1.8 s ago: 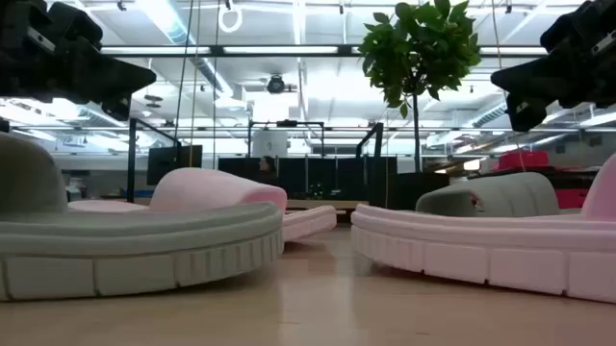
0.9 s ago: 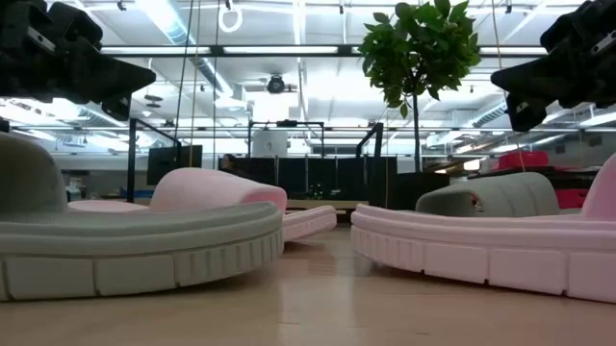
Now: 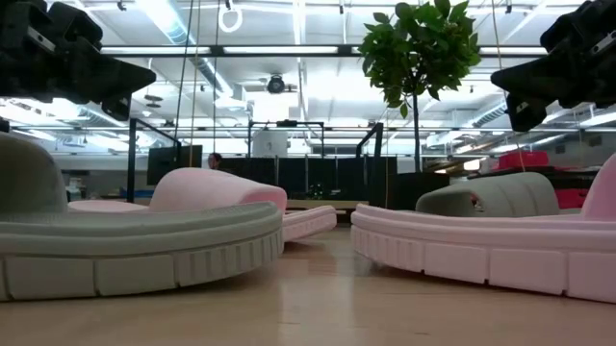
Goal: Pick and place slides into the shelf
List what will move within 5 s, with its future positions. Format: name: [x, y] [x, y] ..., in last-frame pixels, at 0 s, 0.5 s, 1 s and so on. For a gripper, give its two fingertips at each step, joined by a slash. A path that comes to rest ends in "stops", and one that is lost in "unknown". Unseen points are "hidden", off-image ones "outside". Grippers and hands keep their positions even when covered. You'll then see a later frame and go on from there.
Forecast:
robot's right gripper: [493, 81]/[492, 82] [493, 81]/[492, 82] [493, 81]/[491, 82] [492, 79]/[491, 80] [493, 82]/[491, 83] [489, 99]/[484, 105] [498, 114]/[494, 127] [526, 165]/[529, 185] [557, 178]/[566, 192] [576, 166]/[587, 176] [572, 166]/[591, 178]

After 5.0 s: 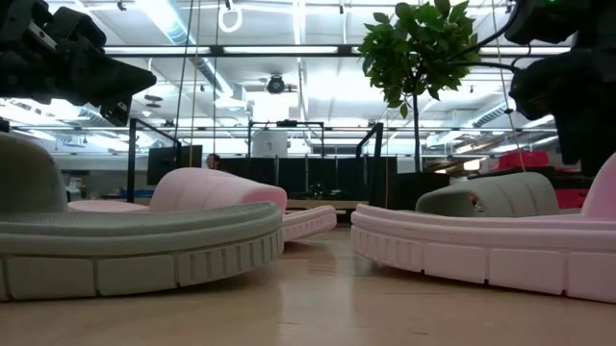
gray slide sandal: [495, 209] [495, 209] [495, 205] [493, 204] [442, 160] [412, 19] [313, 19] [281, 58] [249, 94] [216, 67] [228, 78]
robot's left gripper: [153, 86]/[151, 83] [153, 86]/[151, 84] [153, 86]/[151, 84] [153, 85]/[151, 82] [153, 85]/[151, 82] [153, 85]/[151, 83] [152, 85]/[151, 84] [153, 86]/[151, 83] [152, 85]/[151, 84] [154, 89]/[149, 83] [161, 119]/[151, 102]
robot's right gripper: [572, 166]/[591, 178] [590, 183]/[614, 191] [594, 236]/outside [591, 235]/[594, 237] [517, 133]/[519, 134] [444, 27]/[444, 29] outside [319, 13]/[319, 13] [282, 46]/[282, 46] [266, 27]/[266, 27] [275, 39]/[276, 39]

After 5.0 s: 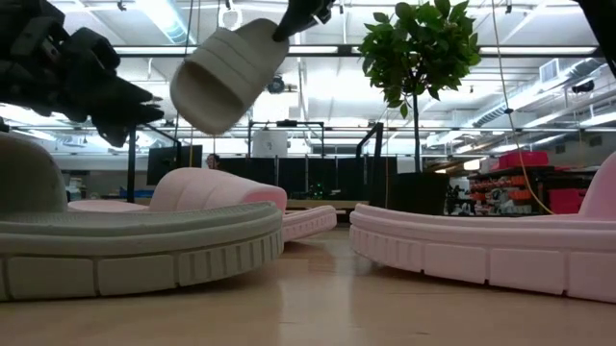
gray slide sandal: [228, 78] [225, 76] [229, 81] [228, 79] [228, 76] [231, 74] [224, 72] [218, 70] [205, 76] [184, 94] [166, 103]
robot's left gripper: [161, 119]/[151, 102] [162, 138]/[158, 118] [156, 57]/[152, 41] [160, 99]/[165, 91] [167, 95]/[174, 83] [171, 101]/[180, 85] [172, 104]/[182, 88] [177, 108]/[188, 95] [177, 106]/[178, 104] [159, 112]/[161, 109] [134, 126]/[137, 122]
robot's right gripper: [275, 39]/[276, 39] [275, 36]/[275, 36] [278, 40]/[278, 40] [276, 37]/[277, 38] [274, 35]/[275, 36] [276, 38]/[277, 38] [279, 41]/[279, 41] [271, 30]/[272, 30] [265, 24]/[267, 25] [265, 20]/[265, 19] [278, 33]/[277, 31]

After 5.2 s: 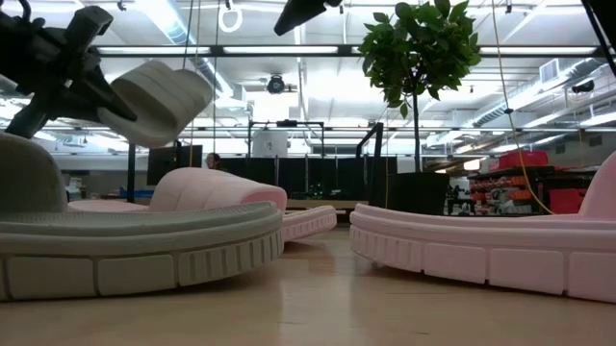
gray slide sandal: [159, 104] [157, 131] [185, 125] [194, 141] [191, 156] [188, 162] [187, 162] [185, 166] [182, 178] [181, 179] [182, 185]
robot's left gripper: [134, 120]/[136, 116] [140, 155]/[142, 151] [173, 136]/[174, 131] [183, 155]/[185, 151] [178, 169]/[181, 165] [176, 173]/[179, 169] [177, 174]/[180, 167] [176, 175]/[182, 165] [175, 180]/[188, 158] [174, 183]/[192, 153] [174, 186]/[192, 152]
robot's right gripper: [277, 32]/[276, 31] [278, 33]/[277, 32] [277, 31]/[276, 31] [277, 31]/[276, 31] [278, 29]/[275, 31] [283, 33]/[280, 36] [284, 33]/[281, 35] [287, 35]/[283, 37] stops

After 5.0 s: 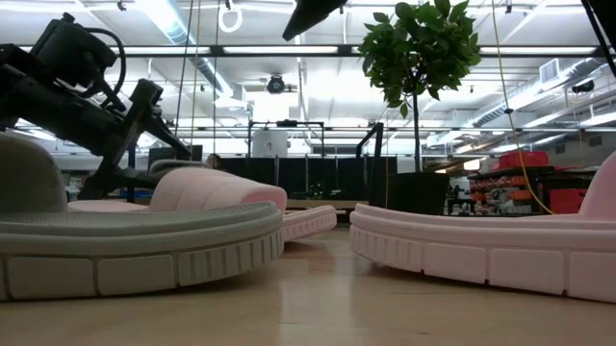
robot's left gripper: [174, 186]/[192, 152] [173, 186]/[191, 152] [186, 162]/[198, 125] [185, 128]/[189, 83] [157, 72]/[148, 9] [120, 66]/outside [112, 75]/[85, 2] outside outside outside outside
robot's right gripper: [291, 33]/[286, 38] [303, 37]/[297, 44] [309, 40]/[302, 47] [331, 31]/[321, 43] outside/[337, 8] [399, 46]/[385, 74] [308, 76]/[330, 114] [256, 108]/[291, 149] [250, 164]/[288, 200] [261, 161]/[304, 203] [244, 127]/[295, 182]

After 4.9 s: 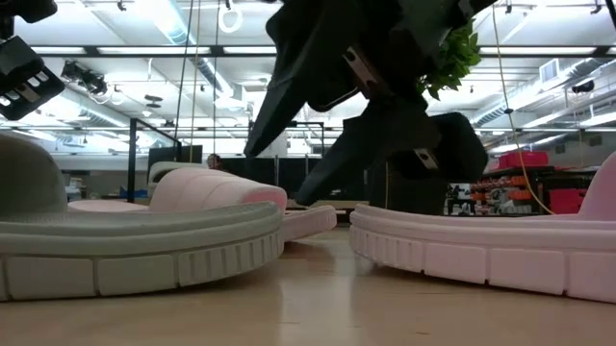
gray slide sandal: [108, 237] [108, 237] [102, 239] [87, 241] [97, 194] [153, 66] [252, 111] [263, 109] [275, 107] [291, 135] [286, 127]
robot's left gripper: outside outside outside outside outside outside [18, 100]/outside [90, 108]/[42, 50] [156, 123]/[142, 88] [182, 134]/[183, 107] [189, 140]/[196, 119]
robot's right gripper: [259, 147]/[307, 196] [206, 100]/[269, 174] [219, 151]/[289, 214] [178, 253]/[253, 279] [252, 148]/[262, 155] [356, 11]/[360, 18] [362, 48]/[362, 50] outside [317, 38]/[315, 37] [317, 82]/[315, 81] [310, 78]/[309, 76]

